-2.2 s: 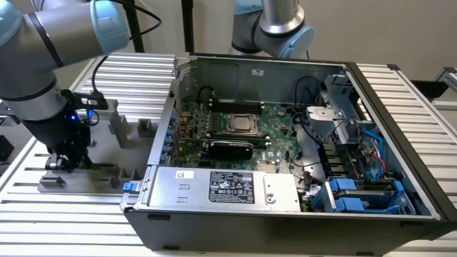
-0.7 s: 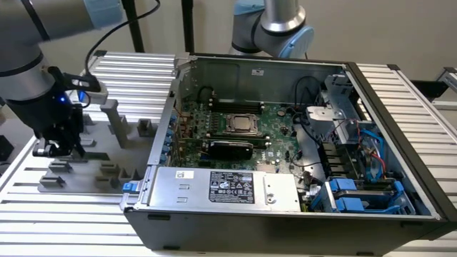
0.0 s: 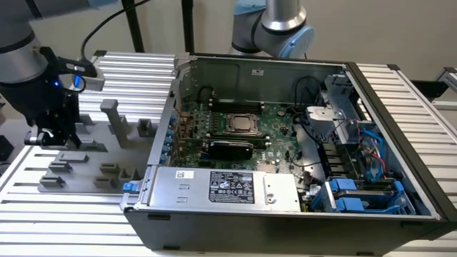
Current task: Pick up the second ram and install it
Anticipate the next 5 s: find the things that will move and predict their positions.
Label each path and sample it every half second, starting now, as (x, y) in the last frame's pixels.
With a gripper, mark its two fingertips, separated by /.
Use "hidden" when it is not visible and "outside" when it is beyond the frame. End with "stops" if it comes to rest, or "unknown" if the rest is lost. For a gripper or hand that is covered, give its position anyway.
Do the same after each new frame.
green RAM stick: (71, 146) (72, 138) (75, 131) (83, 124) (91, 117) (100, 111) (112, 108) (124, 105) (137, 103) (151, 102) (165, 102)
gripper: (76, 146)/(76, 146) (75, 139)/(75, 139) (78, 130)/(78, 130) (86, 124)/(86, 124) (96, 118)/(96, 118) (105, 109)/(105, 109) (116, 103)/(116, 103) (130, 102)/(130, 102) (144, 103)/(144, 103) (158, 103)/(158, 103) (171, 103)/(171, 103)

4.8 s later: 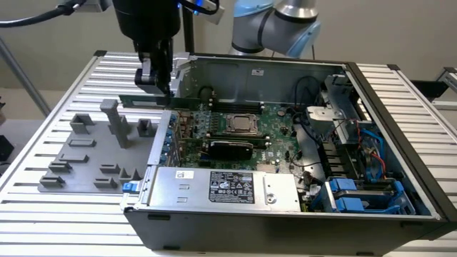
green RAM stick: (159, 102) (173, 103) (186, 103) (197, 102) (208, 102) (219, 101) (230, 101) (235, 99) (240, 99) stops
gripper: (166, 103)/(166, 103) (179, 103)/(179, 103) (193, 103)/(193, 103) (206, 104)/(206, 104) (219, 104)/(219, 104) (228, 103)/(228, 103) (235, 101)/(235, 101) (241, 99)/(241, 99) (245, 98)/(245, 98) stops

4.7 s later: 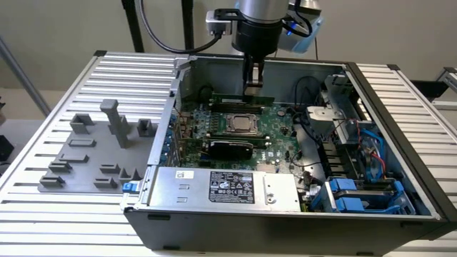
green RAM stick: (243, 100) (243, 100) (243, 100) (243, 100) (243, 102) (242, 104) (242, 108) (241, 111) (241, 114) (240, 117) (240, 120)
gripper: (247, 100)/(247, 100) (247, 100)/(247, 100) (247, 100)/(247, 100) (247, 100)/(247, 100) (247, 102)/(247, 102) (247, 105)/(247, 105) (246, 108)/(246, 108) (245, 111)/(245, 111) (244, 114)/(244, 114) (244, 117)/(244, 117) (243, 120)/(243, 120)

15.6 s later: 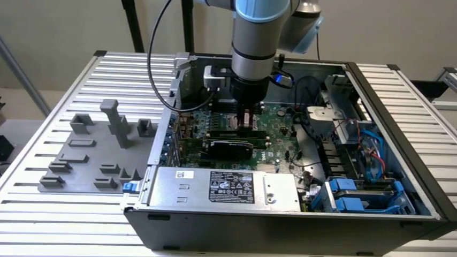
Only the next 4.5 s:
gripper: (241, 134)/(241, 134) (241, 134)/(241, 134) (241, 134)/(241, 134) (241, 134)/(241, 134) (241, 118)/(242, 145) (241, 118)/(242, 144) (242, 114)/(243, 141) (242, 129)/(242, 129) stops

